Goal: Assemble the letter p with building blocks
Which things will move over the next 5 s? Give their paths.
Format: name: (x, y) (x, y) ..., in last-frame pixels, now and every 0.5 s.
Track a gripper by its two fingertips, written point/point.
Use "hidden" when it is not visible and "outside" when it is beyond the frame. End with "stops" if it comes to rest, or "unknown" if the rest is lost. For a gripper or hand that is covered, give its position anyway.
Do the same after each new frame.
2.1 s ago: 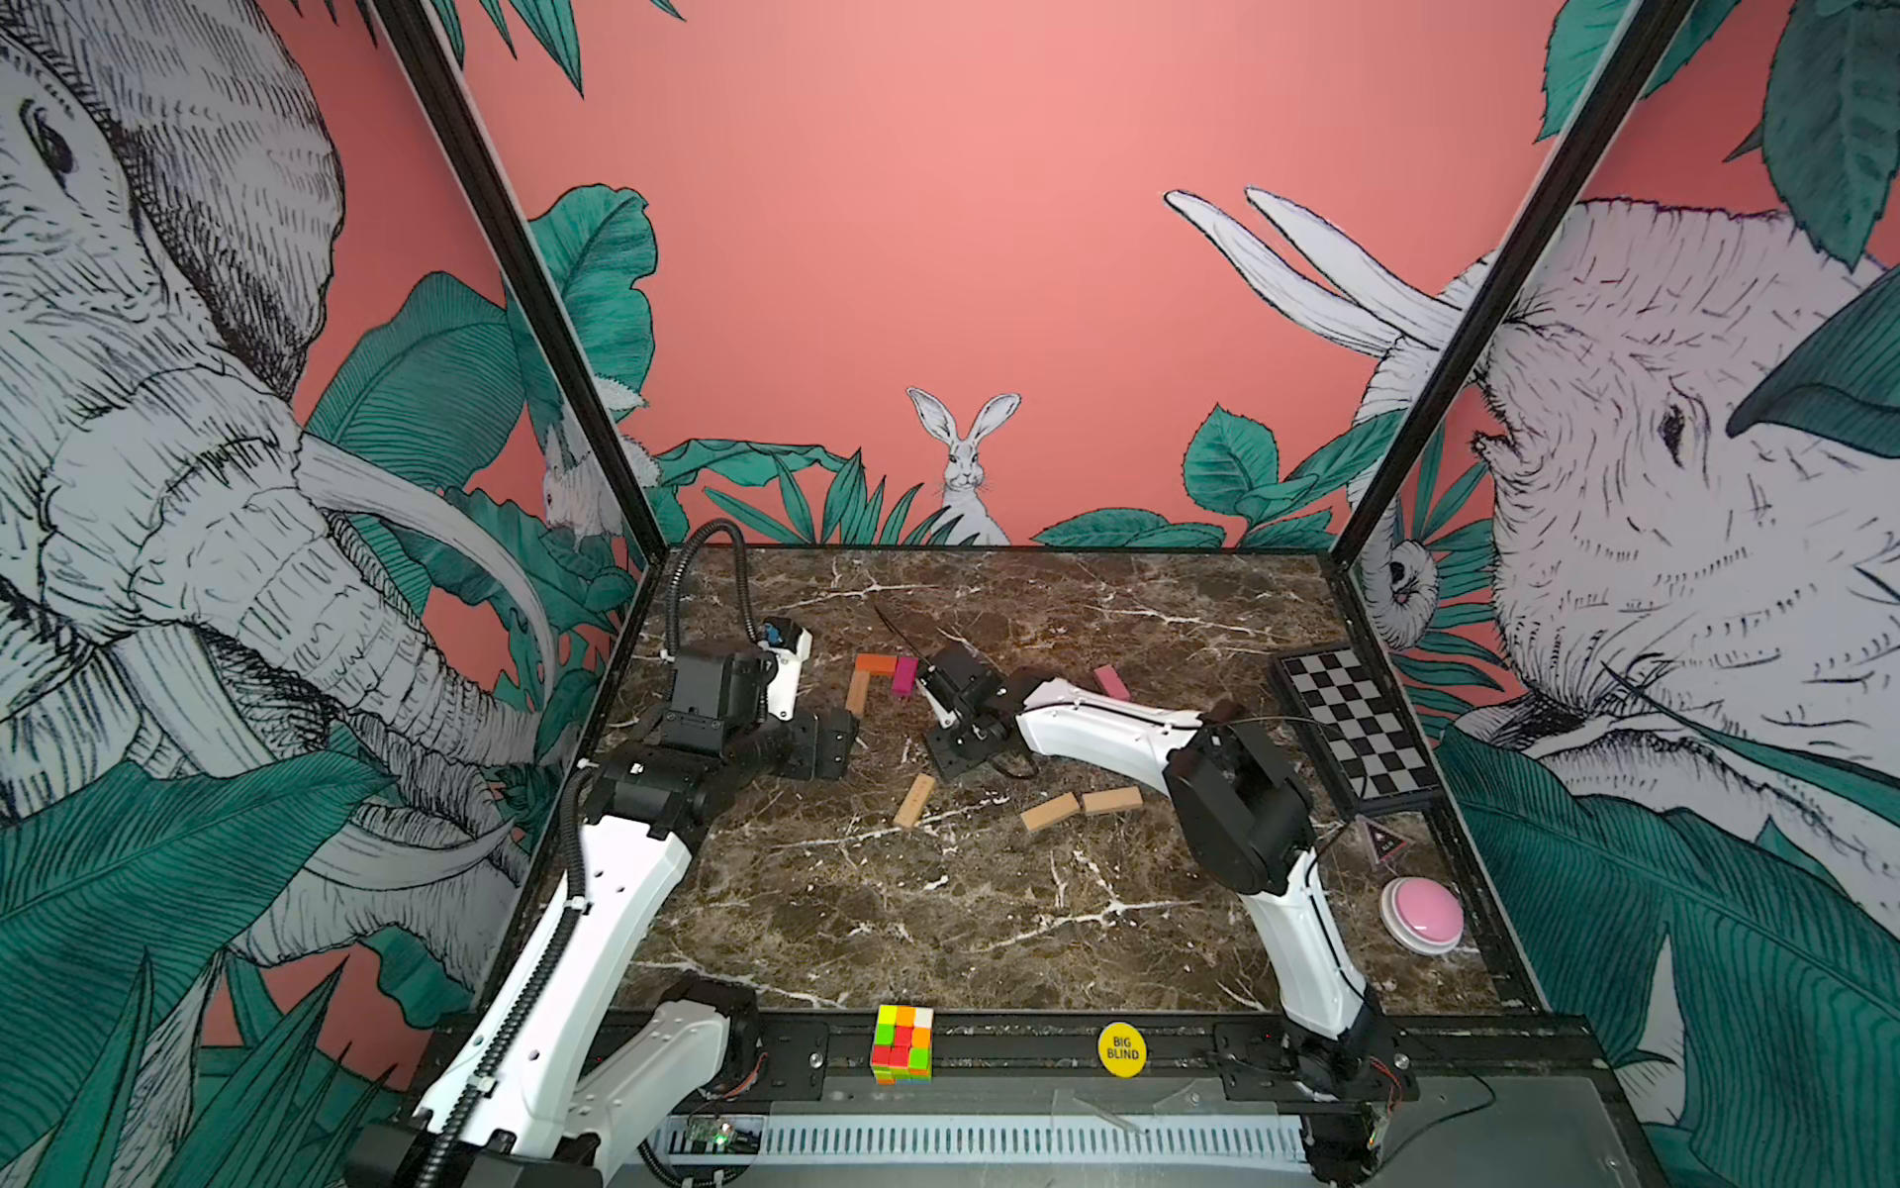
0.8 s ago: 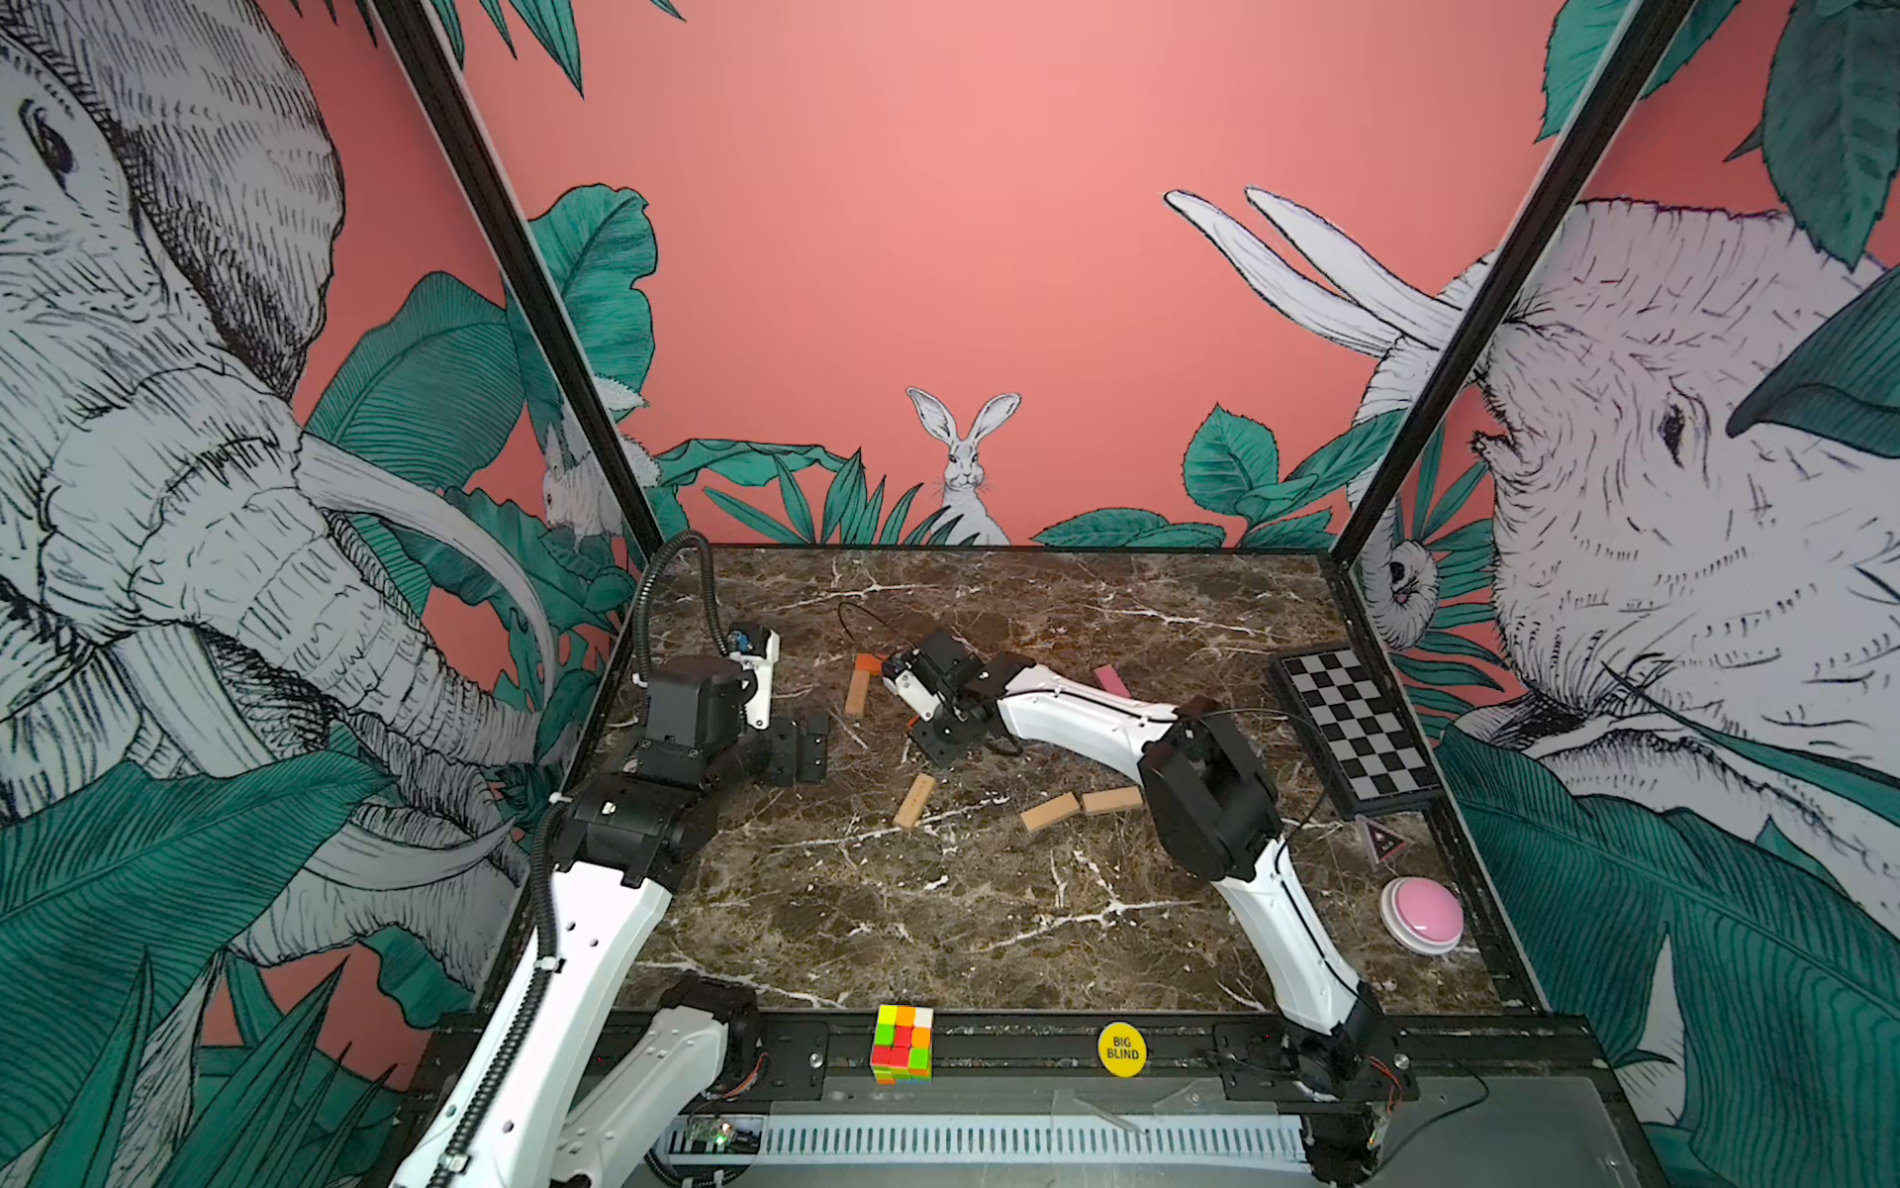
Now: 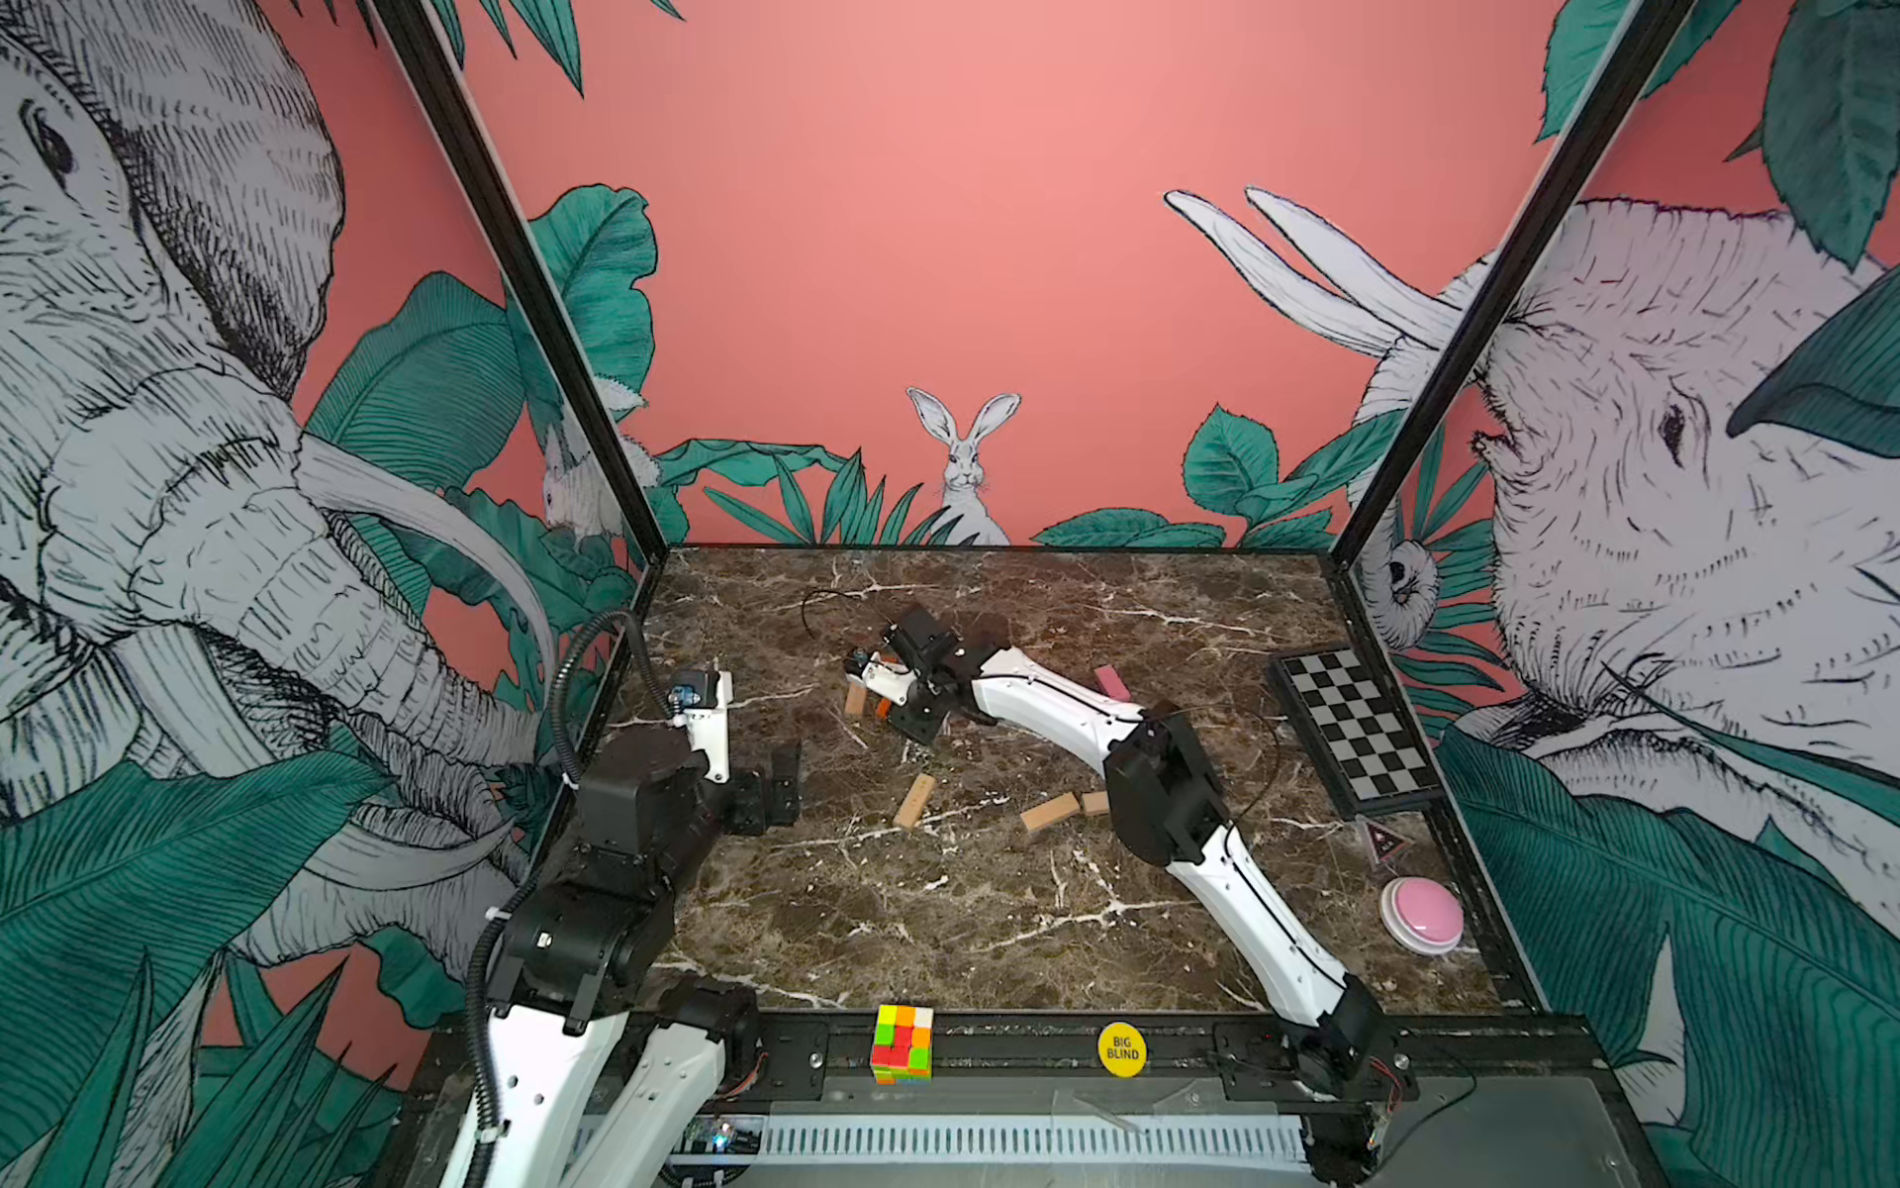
left gripper: (796, 820)/(802, 745) (804, 826)/(813, 751) (807, 826)/(816, 754) (807, 826)/(816, 752) (805, 823)/(814, 751) (807, 820)/(816, 748) (847, 792)/(851, 736) (890, 766)/(889, 716) (933, 740)/(928, 695) (972, 718)/(964, 676) (994, 715)/(989, 673)
right gripper: (894, 731)/(891, 701) (888, 725)/(891, 698) (888, 725)/(891, 698) (888, 725)/(891, 698) (888, 725)/(891, 698) (894, 725)/(894, 692) (963, 710)/(941, 677) (1016, 737)/(991, 699) (1065, 775)/(1042, 730) (1103, 805)/(1083, 755) (1099, 807)/(1078, 756)

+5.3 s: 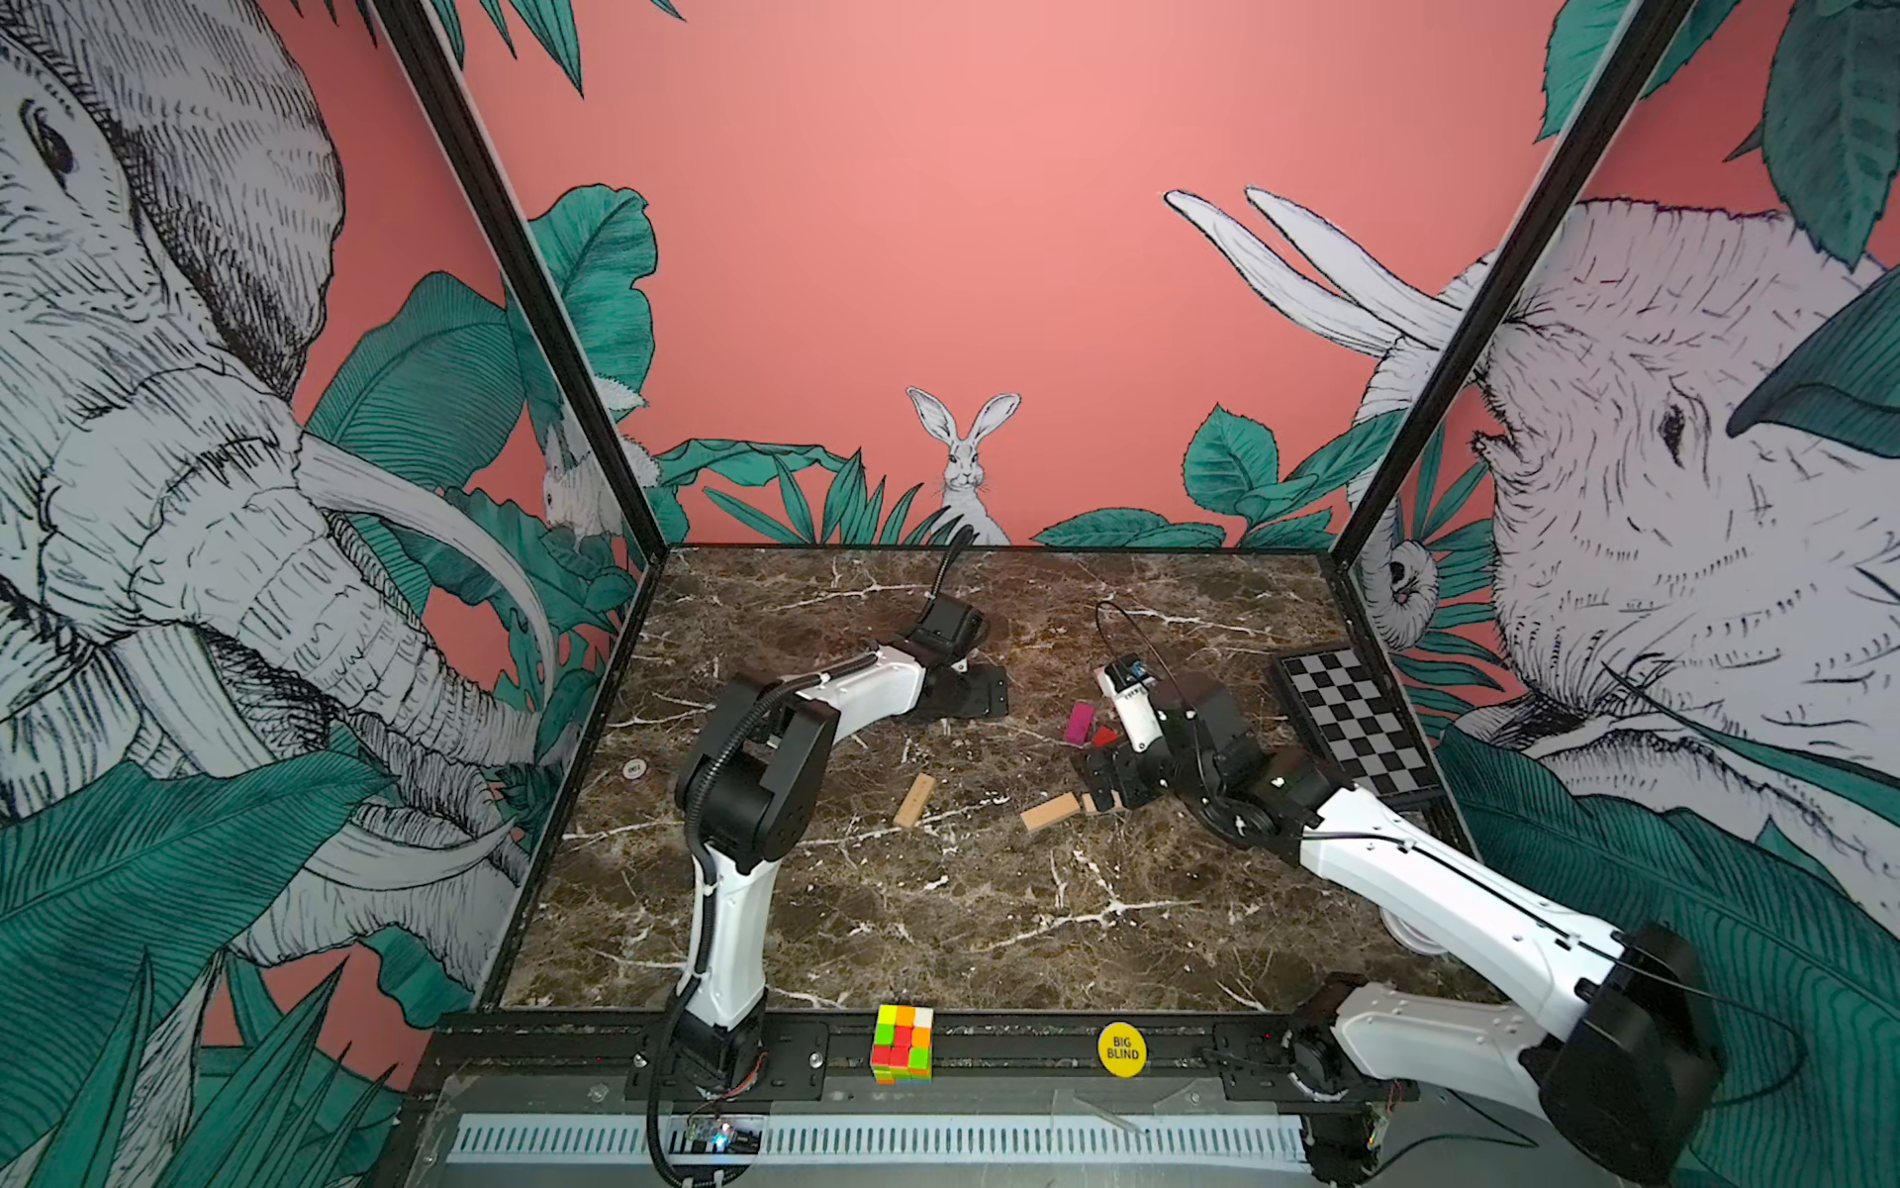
left gripper: (1006, 713)/(1003, 671) (1005, 715)/(1002, 671) (1000, 714)/(997, 671) (994, 712)/(992, 671) (989, 710)/(989, 671) (996, 707)/(996, 669) (1005, 696)/(1008, 661) (1002, 687)/(1003, 651) (993, 667)/(993, 631) (989, 626)/(989, 590) (873, 606)/(870, 570)

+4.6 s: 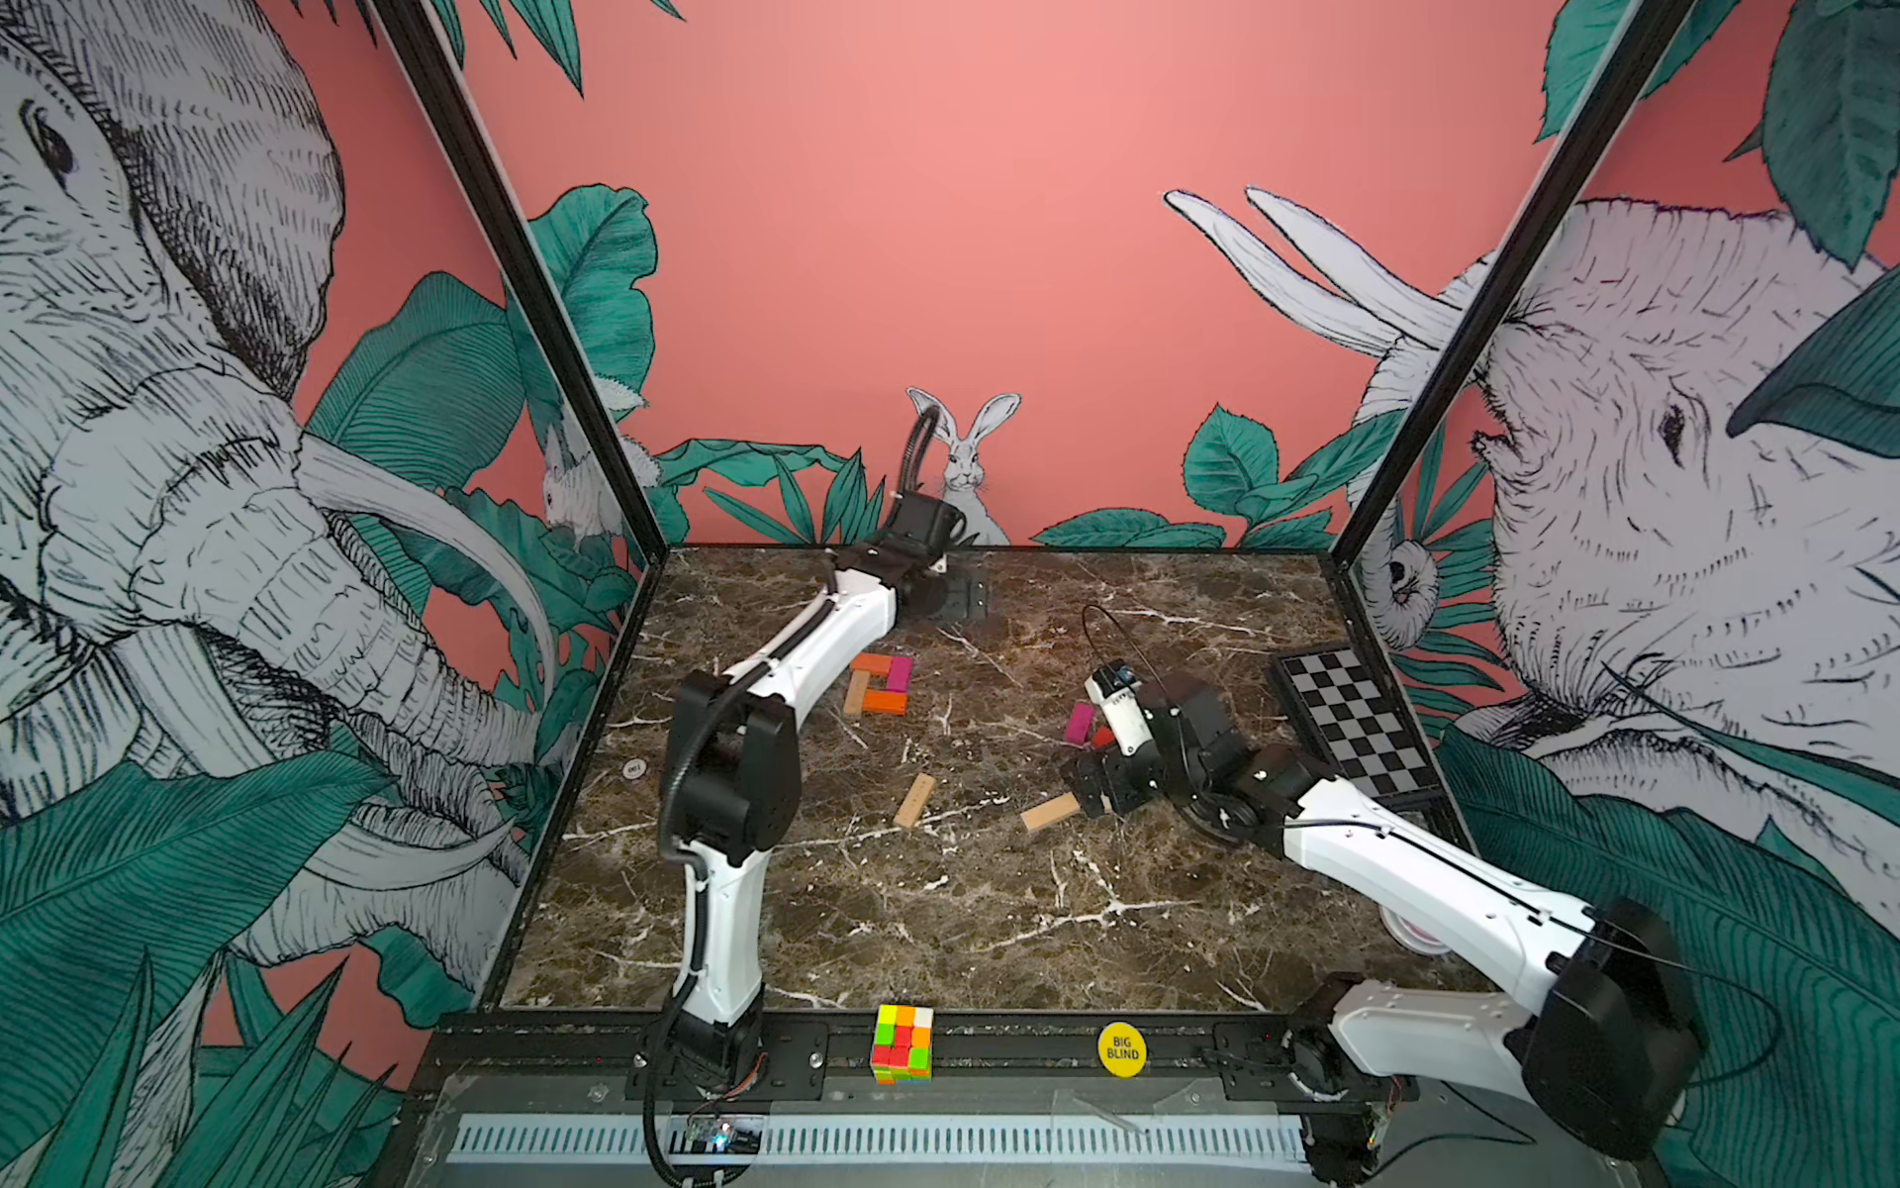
left gripper: (989, 618)/(989, 582) (875, 612)/(871, 576) (888, 642)/(879, 603) (897, 650)/(888, 612) (902, 647)/(894, 609) (908, 647)/(899, 609) (908, 647)/(899, 609) (911, 647)/(902, 609) (906, 642)/(899, 604) (902, 687)/(897, 646) (896, 726)/(896, 687)
right gripper: (1084, 814)/(1063, 763) (1080, 814)/(1060, 761) (1078, 817)/(1060, 763) (1078, 817)/(1060, 763) (1078, 817)/(1060, 763) (1078, 817)/(1060, 763) (1075, 817)/(1057, 763) (1075, 817)/(1057, 763) (1075, 817)/(1057, 763) (1046, 783)/(1028, 735) (1000, 744)/(988, 704)

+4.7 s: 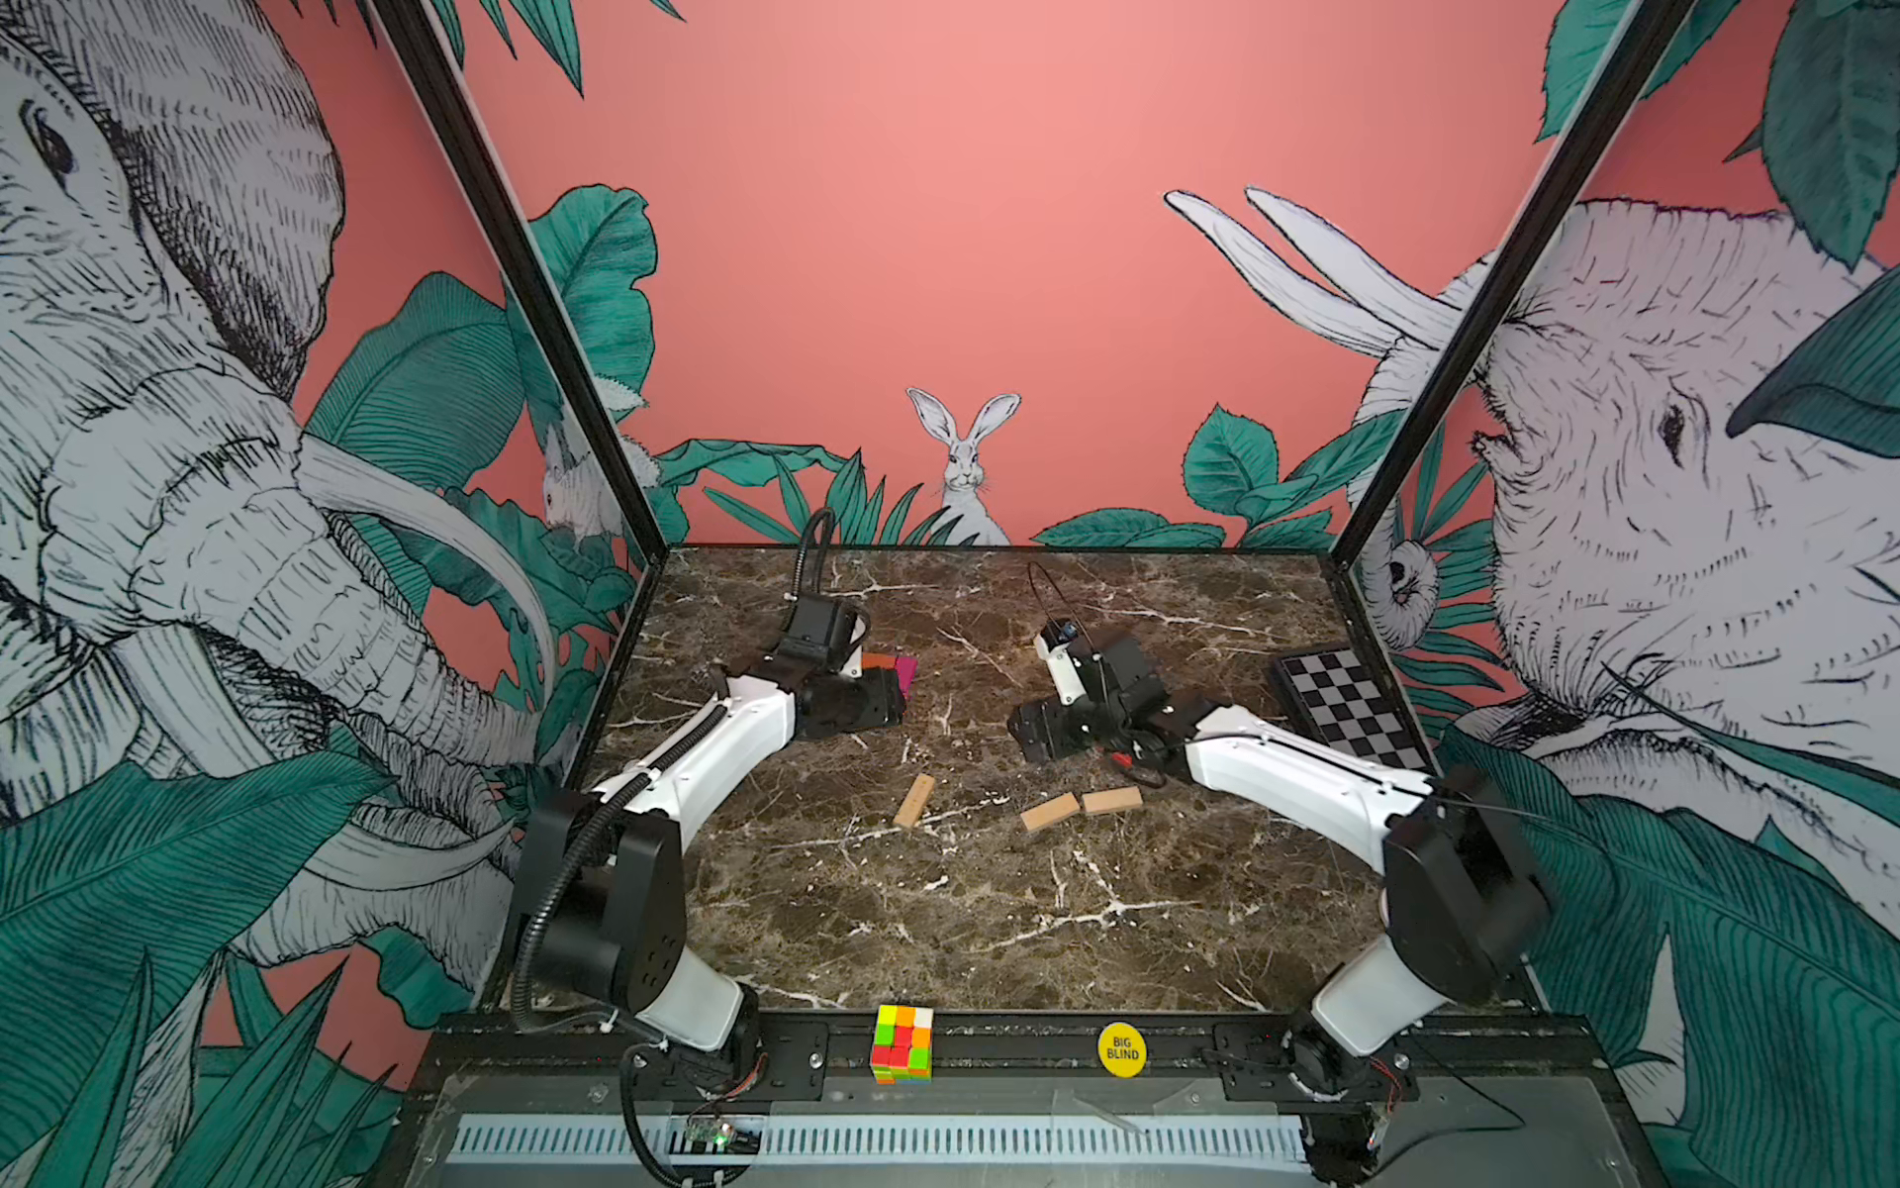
left gripper: (902, 719)/(897, 677) (892, 731)/(895, 693) (881, 743)/(894, 710) (873, 740)/(891, 707) (876, 734)/(891, 701) (881, 726)/(896, 698) (882, 725)/(897, 698) (894, 725)/(904, 696) (901, 729)/(915, 697) (888, 747)/(896, 705) (909, 801)/(919, 754)
right gripper: (1027, 760)/(1009, 716) (981, 733)/(974, 697) (935, 706)/(939, 678) (921, 682)/(932, 658) (915, 672)/(927, 651) (912, 671)/(924, 650) (911, 671)/(923, 650) (911, 671)/(923, 650) (911, 671)/(923, 650) (940, 655)/(942, 631) (1011, 686)/(992, 653)

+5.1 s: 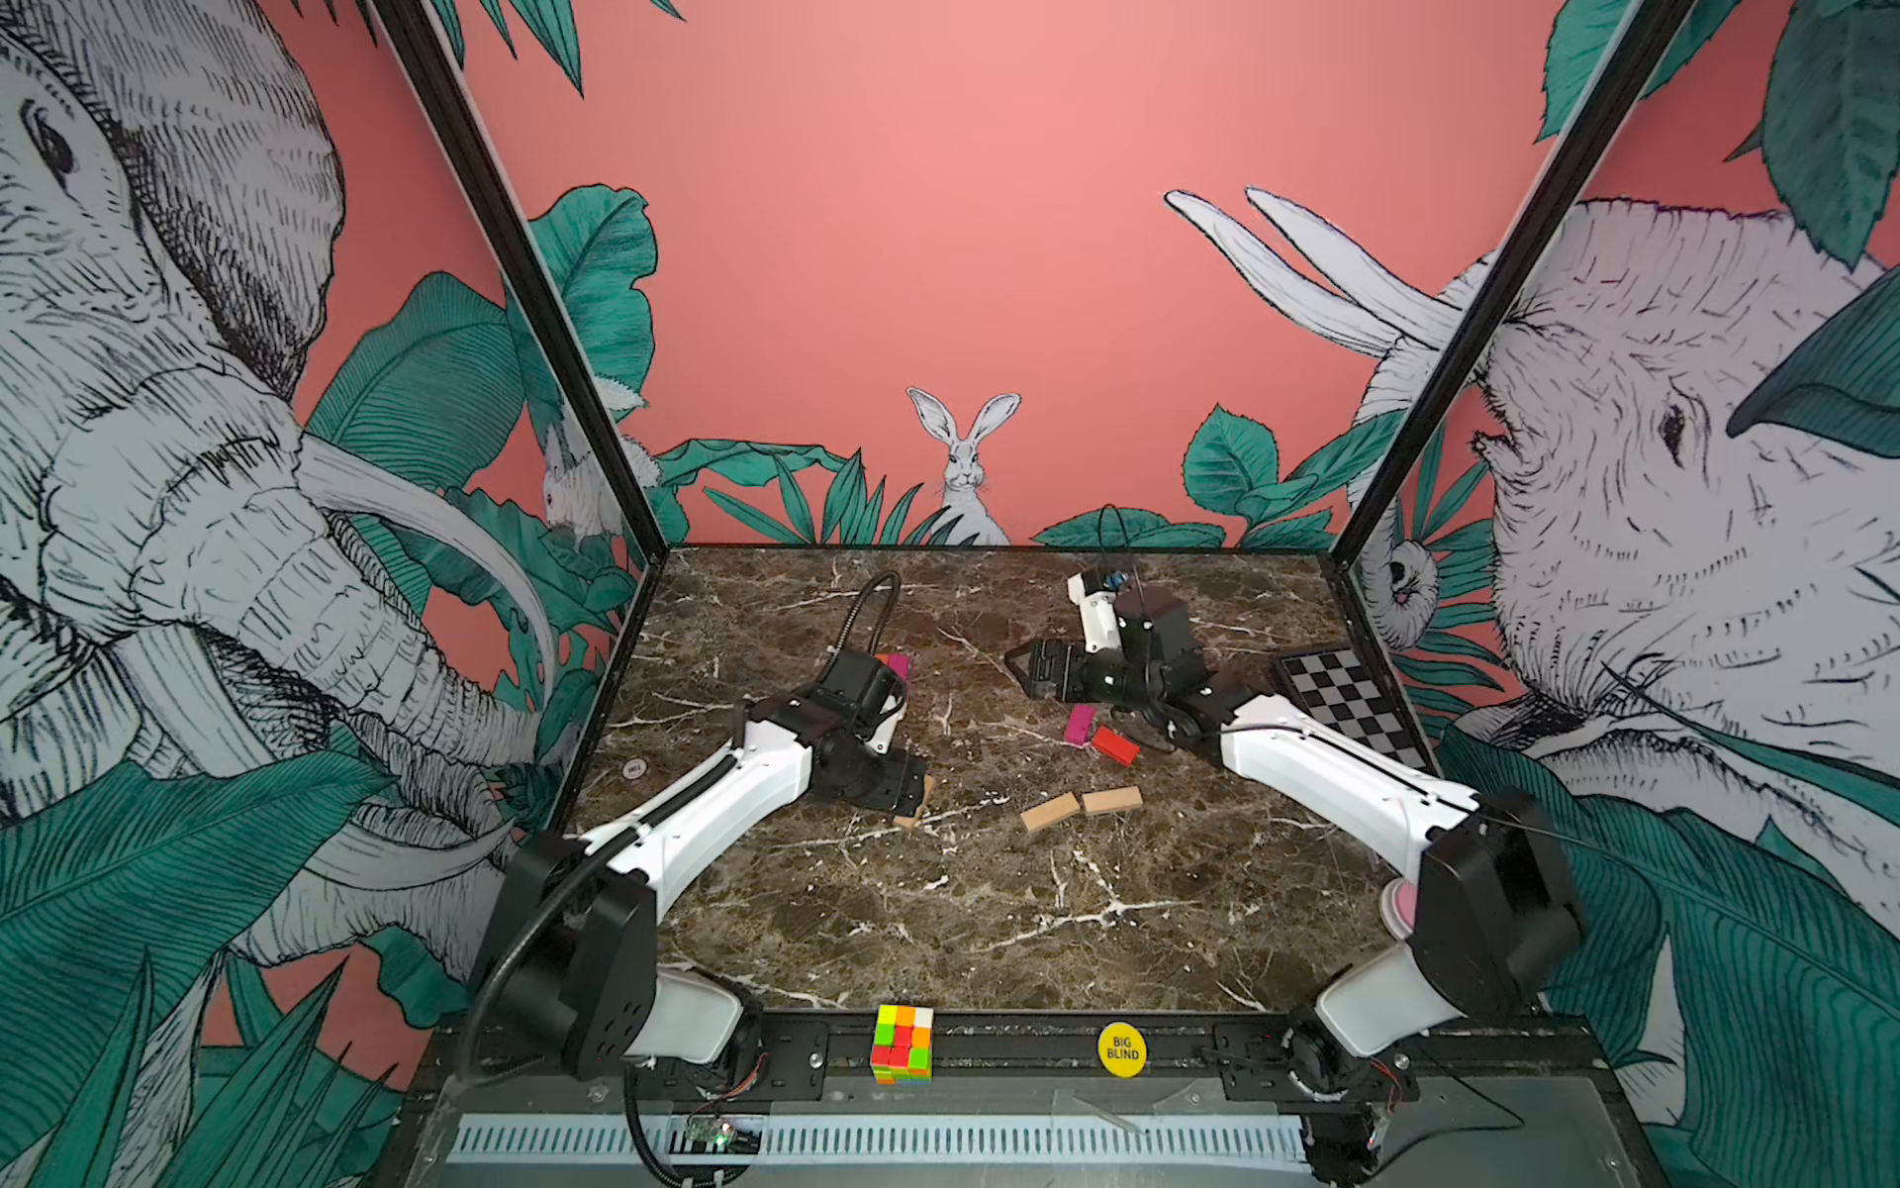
plain wooden block: (914, 799) (914, 799) (908, 798) (888, 779) (860, 740) stops
left gripper: (914, 814)/(926, 766) (926, 814)/(941, 772) (927, 809)/(946, 770) (907, 784)/(927, 747) (875, 743)/(893, 710) stops
right gripper: (1027, 695)/(1003, 659) (1061, 721)/(1037, 680) (1082, 738)/(1058, 693) (1087, 747)/(1063, 700) (1096, 763)/(1072, 713) stops

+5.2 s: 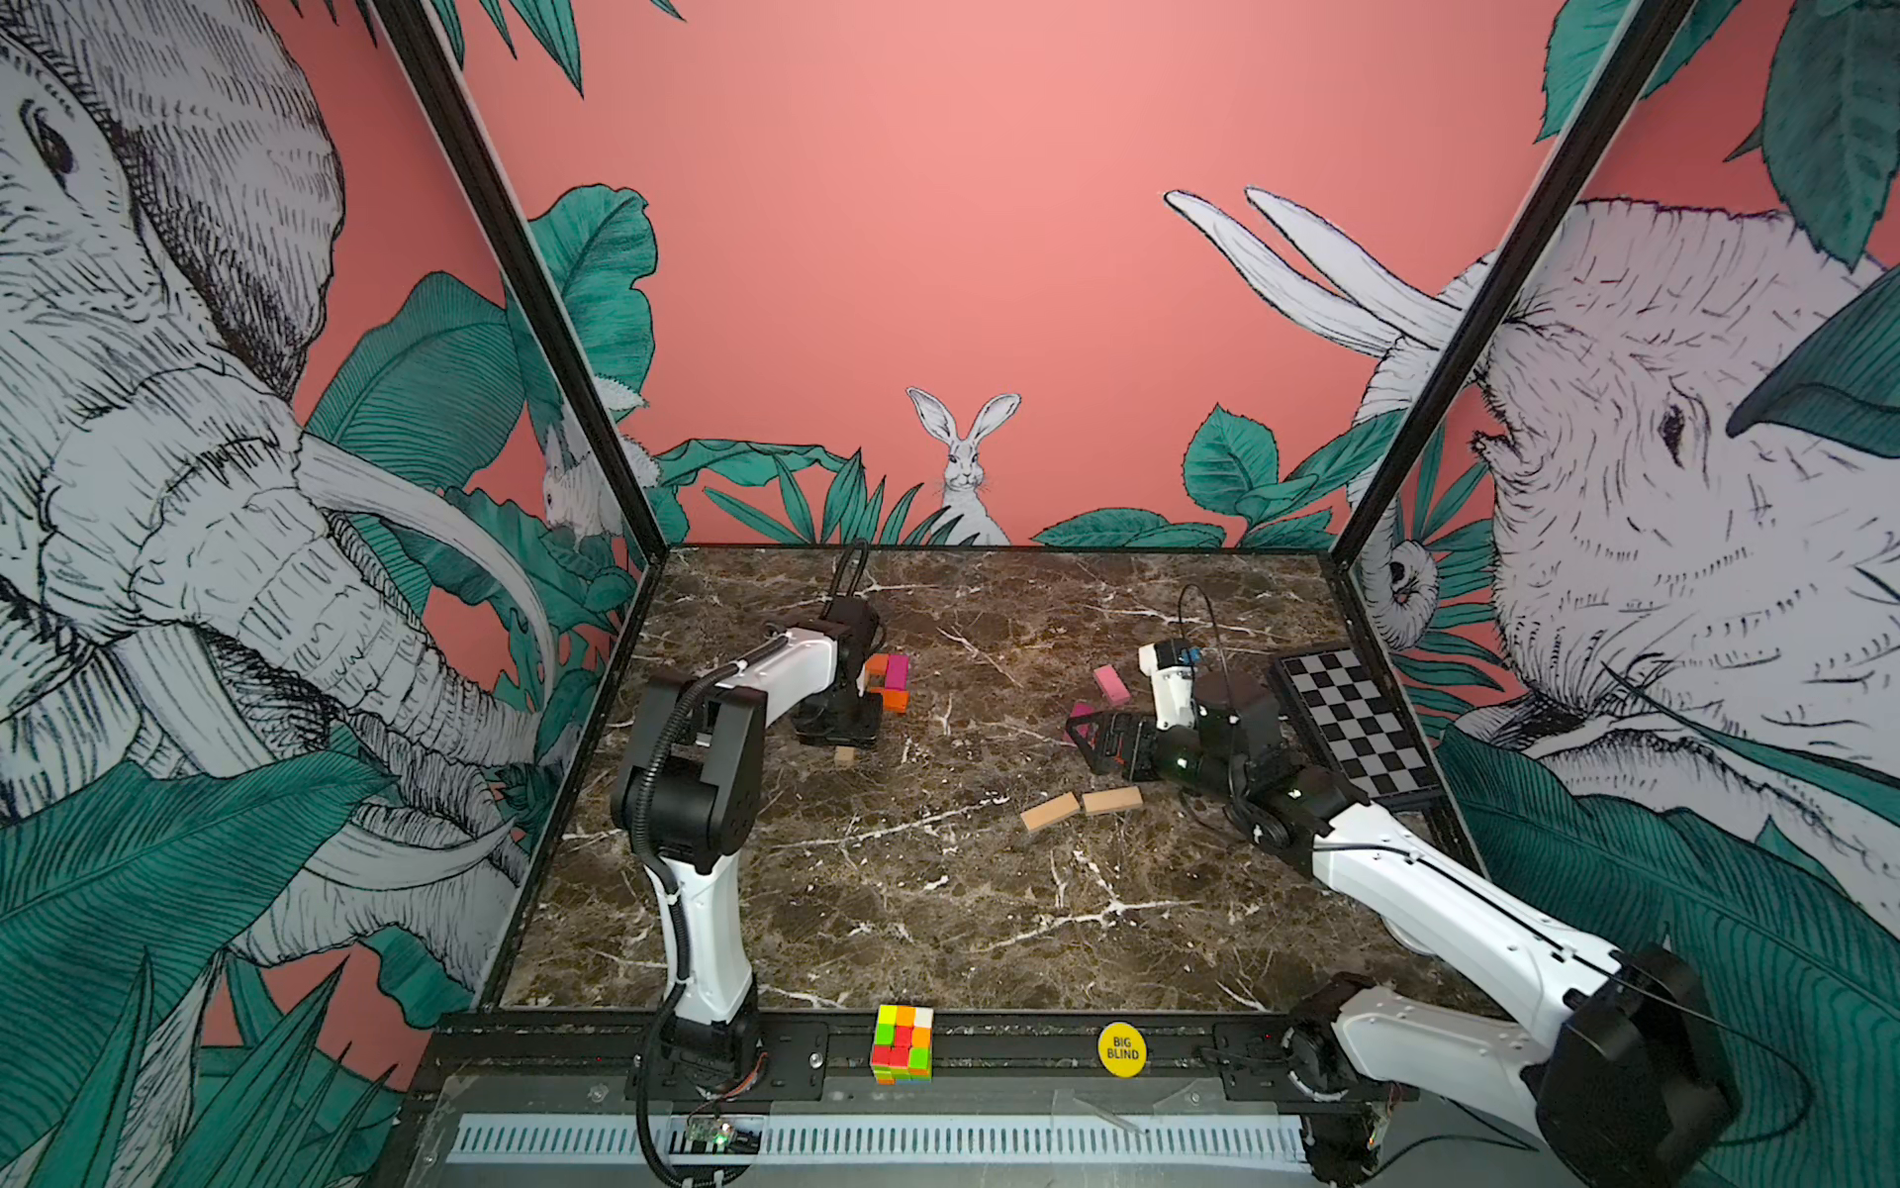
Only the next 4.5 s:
left gripper: (876, 745)/(882, 704) (882, 698)/(881, 655) (894, 636)/(879, 597) stops
right gripper: (1089, 769)/(1066, 719) (1086, 769)/(1062, 720) (1084, 769)/(1060, 722) (1081, 769)/(1058, 727) (1081, 769)/(1056, 728) (1081, 769)/(1054, 728) (1078, 769)/(1054, 728) (1076, 768)/(1050, 727) (1029, 730)/(1005, 699) (961, 685)/(941, 663)

